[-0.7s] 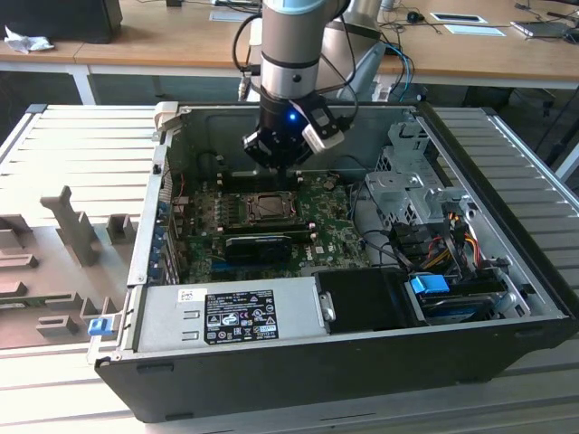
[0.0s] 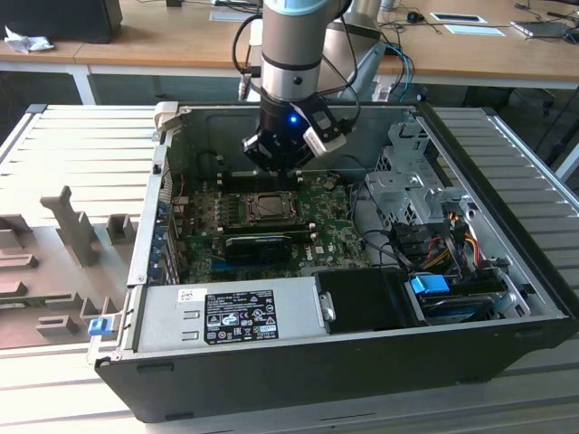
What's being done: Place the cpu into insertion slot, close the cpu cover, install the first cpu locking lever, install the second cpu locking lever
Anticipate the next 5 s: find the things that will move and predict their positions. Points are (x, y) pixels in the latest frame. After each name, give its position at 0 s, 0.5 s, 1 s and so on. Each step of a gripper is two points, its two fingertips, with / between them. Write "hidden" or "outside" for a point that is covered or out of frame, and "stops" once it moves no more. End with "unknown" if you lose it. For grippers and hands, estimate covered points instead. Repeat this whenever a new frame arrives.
gripper: (281, 192)/(281, 192) (282, 190)/(281, 190) (282, 187)/(282, 188) (283, 194)/(283, 194) (282, 204)/(282, 204) (283, 215)/(283, 216) (282, 217)/(282, 217) (282, 217)/(281, 217) (281, 218)/(281, 218) (273, 218)/(272, 218) (266, 221)/(266, 221)

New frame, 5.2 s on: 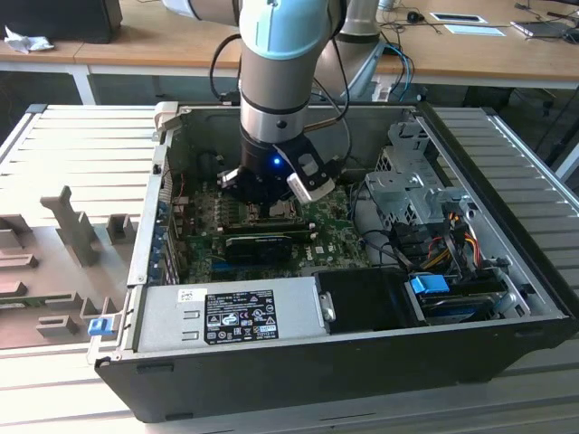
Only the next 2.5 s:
gripper: (265, 223)/(265, 224) (260, 225)/(260, 225) (256, 228)/(256, 228) (253, 229)/(253, 229) (250, 231)/(250, 231) (248, 231)/(247, 231)

